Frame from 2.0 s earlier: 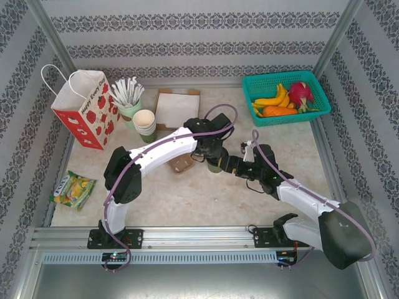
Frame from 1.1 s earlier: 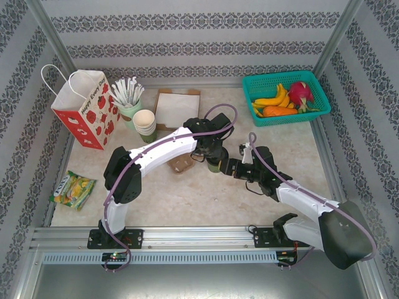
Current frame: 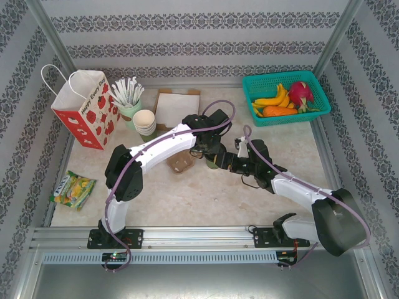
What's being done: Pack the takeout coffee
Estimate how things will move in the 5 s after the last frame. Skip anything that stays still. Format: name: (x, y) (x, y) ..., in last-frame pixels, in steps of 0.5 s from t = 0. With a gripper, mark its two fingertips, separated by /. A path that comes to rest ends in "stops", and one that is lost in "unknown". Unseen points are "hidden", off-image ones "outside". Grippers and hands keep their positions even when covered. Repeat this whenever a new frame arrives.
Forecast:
robot's left gripper: (208, 150)/(208, 150) (207, 149)/(208, 149) (210, 150)/(210, 150) (211, 151)/(211, 151) (211, 151)/(213, 152) (207, 149)/(215, 150) (171, 150)/(194, 146) (176, 155)/(198, 151) (179, 157)/(200, 152) stops
robot's right gripper: (214, 160)/(222, 162) (215, 160)/(222, 162) (221, 155)/(231, 160) (222, 151)/(232, 157) (222, 152)/(231, 157) (222, 152)/(231, 157) (222, 151)/(236, 157) (217, 152)/(236, 156) (213, 153)/(233, 155) (211, 156)/(231, 157) (212, 156)/(228, 157)

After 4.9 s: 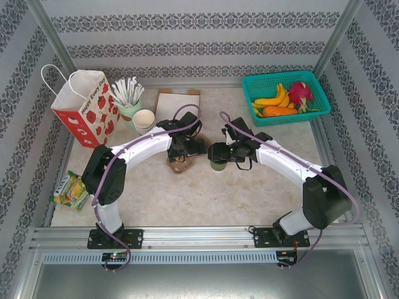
green coffee cup with black lid: (219, 158) (224, 153) (218, 129) (213, 111) (211, 107) (212, 107) stops
brown cardboard cup carrier: (189, 153) (189, 153) (189, 153) (189, 153) (189, 153) (190, 153) (192, 152) (199, 147) (216, 140) (223, 137) (223, 137)
robot's left gripper: (180, 158)/(201, 153) (176, 154)/(197, 148) (153, 148)/(175, 138) (154, 157)/(175, 148) (162, 166)/(183, 160) (165, 169)/(185, 162) (168, 171)/(188, 165) (180, 161)/(199, 156) (201, 149)/(220, 148) (178, 147)/(200, 146) (85, 128)/(109, 112)
robot's right gripper: (212, 156)/(228, 157) (218, 150)/(234, 153) (215, 124)/(230, 127) (207, 106)/(221, 110) (203, 103)/(221, 107) (207, 102)/(225, 107) (208, 98)/(227, 103) (222, 107)/(242, 111) (234, 125)/(254, 130) (240, 118)/(261, 125) (243, 114)/(263, 120)

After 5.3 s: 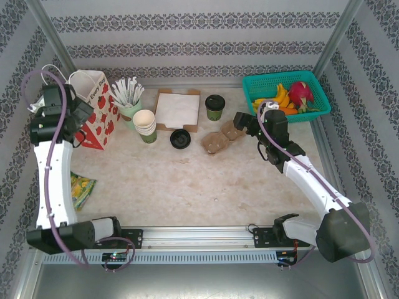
red and white paper bag: (87, 110) (87, 114) (87, 117) (87, 121) (95, 141) (122, 155) (158, 163) (182, 162) (186, 161) stops
robot's left gripper: (64, 132)/(82, 110) (61, 132)/(70, 109) (67, 122)/(70, 114) (63, 120)/(63, 119) (67, 140)/(67, 140) (89, 154)/(89, 154) (127, 159)/(127, 158) (152, 158)/(161, 154) (135, 147)/(160, 142) (119, 143)/(143, 133) (121, 142)/(144, 131)
robot's right gripper: (239, 115)/(259, 120) (225, 124)/(244, 120) (225, 125)/(245, 120) (225, 127)/(245, 121) (223, 129)/(242, 124) (224, 126)/(244, 124) (226, 126)/(245, 126) (223, 133)/(239, 129) (224, 136)/(234, 132) (220, 140)/(228, 137) (221, 139)/(227, 136)

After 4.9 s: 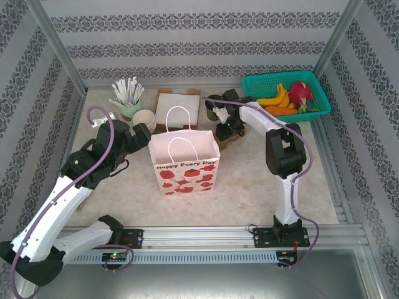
brown cardboard cup carrier: (223, 137) (223, 137) (227, 140) (231, 143) (237, 146) (242, 141) (243, 127) (243, 113) (218, 108) (198, 113) (196, 126)
red and white paper bag: (186, 161) (186, 161) (185, 162) (185, 163) (185, 161) (186, 157) (188, 157) (190, 156) (190, 157) (191, 158) (194, 159)
robot's left gripper: (120, 141)/(143, 130) (122, 142)/(145, 131) (124, 142)/(147, 131) (149, 118)/(173, 124) (182, 109)/(190, 115) (188, 109)/(188, 109) (174, 109)/(175, 109) (179, 113)/(180, 113) (179, 112)/(180, 112) stops
robot's right gripper: (221, 139)/(227, 136) (222, 140)/(227, 138) (223, 140)/(226, 139) (229, 138)/(230, 138) (241, 150)/(241, 150) (247, 148)/(248, 148) (251, 145)/(251, 145) (253, 120)/(254, 120) (211, 103)/(211, 103) (199, 119)/(199, 120) (198, 130)/(199, 130)

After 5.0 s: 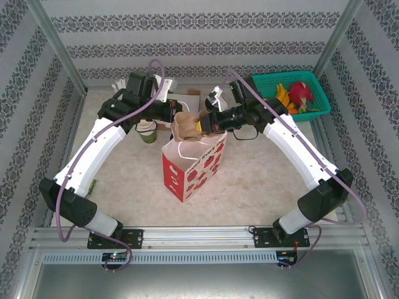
brown cardboard cup carrier: (196, 126) (194, 135) (201, 129) (201, 126) (201, 123) (202, 123) (203, 126) (202, 133) (201, 141) (201, 143) (200, 145)
red and white paper bag: (194, 159) (192, 159) (198, 159) (199, 159) stops
robot's left gripper: (182, 111)/(183, 111) (181, 109)/(182, 109) (171, 104)/(187, 110) (159, 134)/(173, 144) (179, 139)/(190, 150) (186, 142)/(186, 143) (191, 148)/(191, 148) (195, 151)/(195, 152) (189, 132)/(197, 149) (175, 98)/(194, 108) (193, 104)/(193, 104)
robot's right gripper: (198, 130)/(198, 130) (198, 138)/(198, 138) (204, 132)/(205, 132) (205, 130)/(205, 130) (204, 127)/(205, 127) (206, 127)/(206, 127) (208, 130)/(208, 130) (207, 136)/(208, 136) (210, 140)/(210, 140) (208, 142)/(209, 142) (209, 144)/(209, 144)

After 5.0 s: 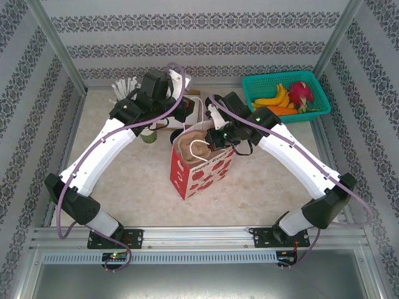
brown cardboard cup carrier: (200, 145) (195, 148) (195, 150) (195, 151) (196, 153) (196, 154) (196, 153) (197, 152) stops
robot's left gripper: (193, 104)/(193, 105) (194, 103)/(194, 103) (193, 104)/(193, 104) (191, 105)/(191, 105) (191, 106)/(191, 106) (177, 103)/(188, 108) (166, 123)/(179, 133) (176, 138)/(186, 146) (184, 143)/(186, 144) (182, 151)/(182, 151) (187, 159)/(187, 159)
robot's right gripper: (209, 144)/(209, 144) (203, 148)/(203, 148) (196, 151)/(197, 151) (199, 150)/(200, 150) (204, 151)/(204, 151) (203, 152)/(204, 152) (202, 151)/(202, 150) stops

